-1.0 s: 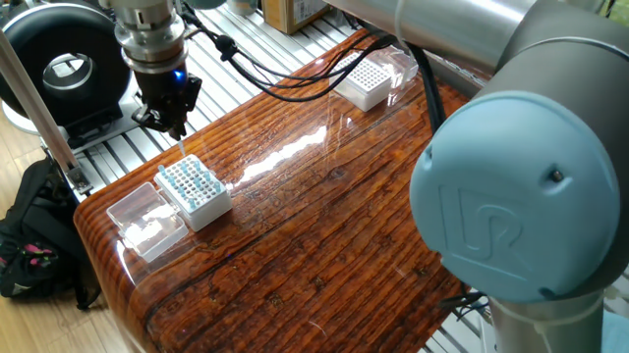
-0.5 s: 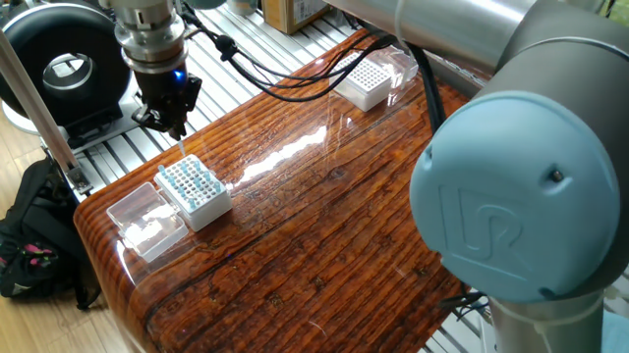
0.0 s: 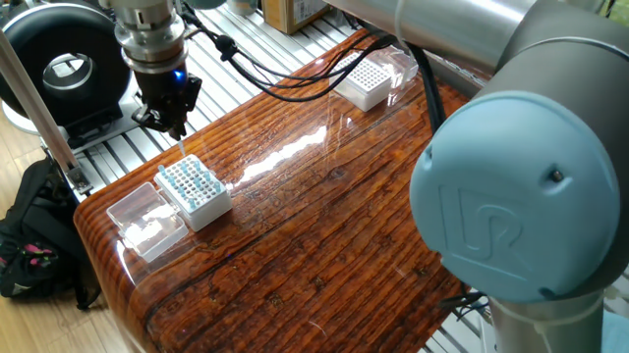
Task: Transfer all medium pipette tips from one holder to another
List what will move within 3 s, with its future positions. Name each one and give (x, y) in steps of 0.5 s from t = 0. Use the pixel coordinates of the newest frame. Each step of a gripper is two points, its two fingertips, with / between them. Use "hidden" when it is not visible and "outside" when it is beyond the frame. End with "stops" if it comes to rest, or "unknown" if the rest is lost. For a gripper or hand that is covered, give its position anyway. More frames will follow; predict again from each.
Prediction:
gripper: (179, 137)/(179, 137) (179, 139)/(179, 139) (181, 139)/(182, 139) (183, 139)/(184, 139) (184, 141)/(185, 141) (185, 145)/(190, 141) (175, 149)/(188, 138)

